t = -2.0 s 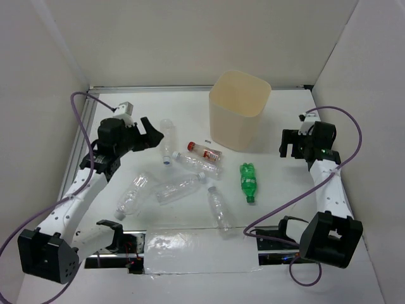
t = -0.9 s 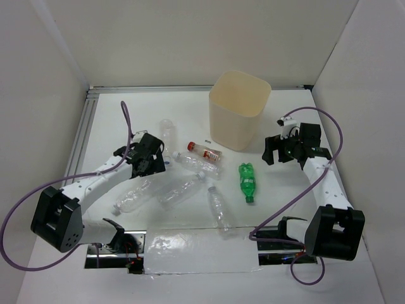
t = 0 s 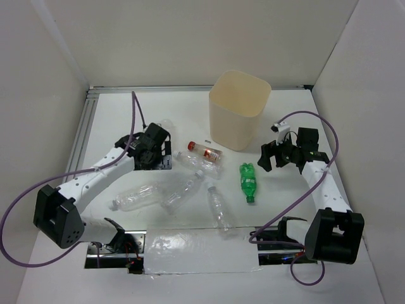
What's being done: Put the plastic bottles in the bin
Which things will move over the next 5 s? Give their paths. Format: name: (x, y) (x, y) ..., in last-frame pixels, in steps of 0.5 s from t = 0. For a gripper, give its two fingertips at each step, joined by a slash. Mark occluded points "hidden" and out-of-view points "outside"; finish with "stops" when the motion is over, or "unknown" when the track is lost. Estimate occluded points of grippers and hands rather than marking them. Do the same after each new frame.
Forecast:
clear plastic bottle: (137, 198) (136, 196) (136, 196) (136, 196) (135, 197) (130, 187) (168, 78) (237, 49) (233, 95) (247, 109) (249, 110)
robot's left gripper: (145, 168)/(166, 167) (147, 178)/(161, 160) (132, 142)/(155, 134) (101, 135)/(122, 129) (100, 132)/(123, 127) (103, 132)/(126, 130) (122, 119)/(140, 139) (176, 147)/(190, 158) (183, 164)/(196, 179) (178, 170)/(190, 185) (183, 184)/(190, 194)
robot's right gripper: (258, 163)/(274, 154) (257, 165)/(273, 155) (231, 170)/(230, 147) (167, 184)/(157, 162) (145, 201)/(133, 182) (136, 188)/(132, 178) (151, 90)/(155, 76) (241, 61)/(250, 52) (234, 94)/(245, 82) (272, 80)/(287, 70) (271, 126)/(284, 117)

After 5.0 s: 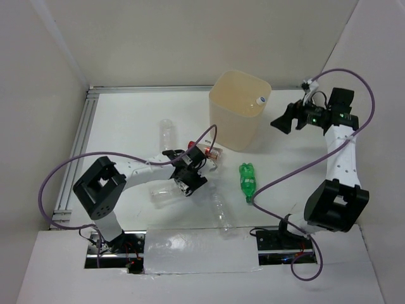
clear plastic bottle: (175, 191) (202, 155) (235, 80) (239, 80) (238, 101) (238, 109) stops
green plastic bottle: (248, 182) (248, 182) (248, 182) (248, 182) (248, 182) (248, 182) (248, 182) (247, 183) (247, 182) (244, 180) (229, 127)
robot's left gripper: (183, 184)/(190, 194) (209, 152)/(217, 164) (237, 69)/(248, 75) (239, 62)/(252, 65) (217, 82)/(234, 89) (170, 125)/(189, 133) (162, 132)/(182, 139) (156, 138)/(175, 145) (153, 143)/(172, 149) (143, 145)/(164, 144) (147, 133)/(166, 131)
robot's right gripper: (272, 122)/(285, 113) (265, 163)/(276, 153) (257, 166)/(261, 162) (247, 168)/(261, 162) (242, 174)/(256, 166) (242, 170)/(254, 156) (244, 179)/(254, 164) (242, 185)/(252, 171) (246, 192)/(255, 176) (246, 190)/(250, 177) (221, 132)/(226, 114)

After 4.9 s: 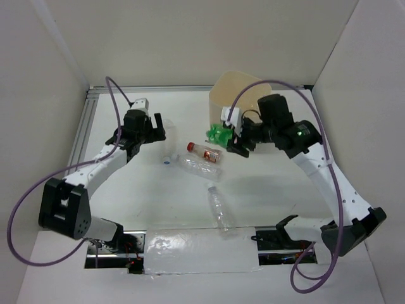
green plastic bottle: (228, 138) (230, 83) (232, 104) stops
clear plastic bottle: (168, 142) (168, 142) (163, 142) (191, 91) (222, 57) (243, 85) (239, 94) (237, 100) stops
clear plastic bottle: (220, 208) (220, 208) (220, 208) (220, 208) (220, 208) (220, 208) (220, 208) (220, 208) (207, 196) (188, 174) (223, 83)
robot's left gripper: (144, 133)/(163, 131) (155, 132)/(174, 131) (159, 136)/(173, 136) (171, 108)/(183, 109) (230, 38)/(241, 42) (240, 63)/(258, 68) (222, 66)/(241, 76) (158, 135)/(177, 145) (149, 159)/(167, 163) (152, 171)/(169, 168) (167, 175)/(181, 165)
robot's right gripper: (227, 149)/(230, 132) (224, 92)/(235, 79) (248, 91)/(264, 76) (257, 129)/(258, 127) (248, 167)/(249, 156) (246, 183)/(249, 160) (240, 195)/(232, 173) (232, 206)/(216, 192) (222, 213)/(207, 206) (191, 174)/(182, 160) (227, 77)/(237, 65)

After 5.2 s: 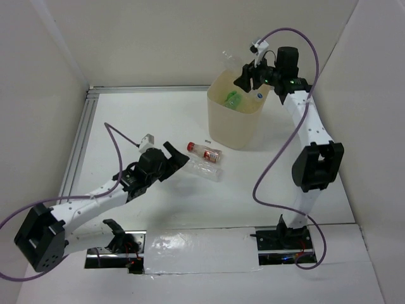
clear plastic bottle: (240, 73) (238, 95) (238, 101) (238, 101) (238, 101) (238, 101) (238, 101) (238, 101) (238, 101) (238, 101) hidden
clear plastic bottle: (199, 167) (199, 167) (197, 163) (195, 156) (199, 127) (231, 56) (226, 87) stops
small red-capped bottle: (205, 152) (205, 152) (205, 152) (206, 151) (207, 150) (207, 150) (207, 150) (207, 150) hidden hidden (191, 111)
robot's left gripper: (173, 168)/(187, 158) (180, 168)/(196, 158) (188, 162)/(205, 152) (192, 169)/(200, 165) (196, 120)/(207, 119) (229, 53)/(240, 53) (220, 68)/(241, 73) (196, 86)/(221, 95) (131, 151)/(153, 149) (129, 162)/(150, 158) (137, 156)/(157, 156)
robot's right gripper: (233, 82)/(243, 73) (235, 83)/(245, 73) (254, 90)/(264, 77) (260, 108)/(270, 93) (264, 136)/(267, 129) (256, 162)/(264, 141) (255, 163)/(263, 142) (220, 174)/(218, 154) (203, 162)/(206, 143) (208, 161)/(210, 152) (193, 129)/(193, 115)

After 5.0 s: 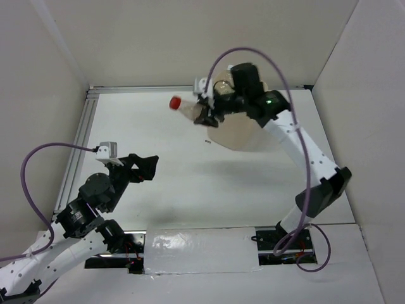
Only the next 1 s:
small red-capped bottle: (191, 111) (248, 79) (245, 88)
robot's left gripper: (137, 155)/(157, 155) (152, 152)/(172, 155) (160, 154)/(179, 158)
robot's right gripper: (194, 122)/(195, 107) (245, 87)/(253, 77) (246, 88)/(259, 74)

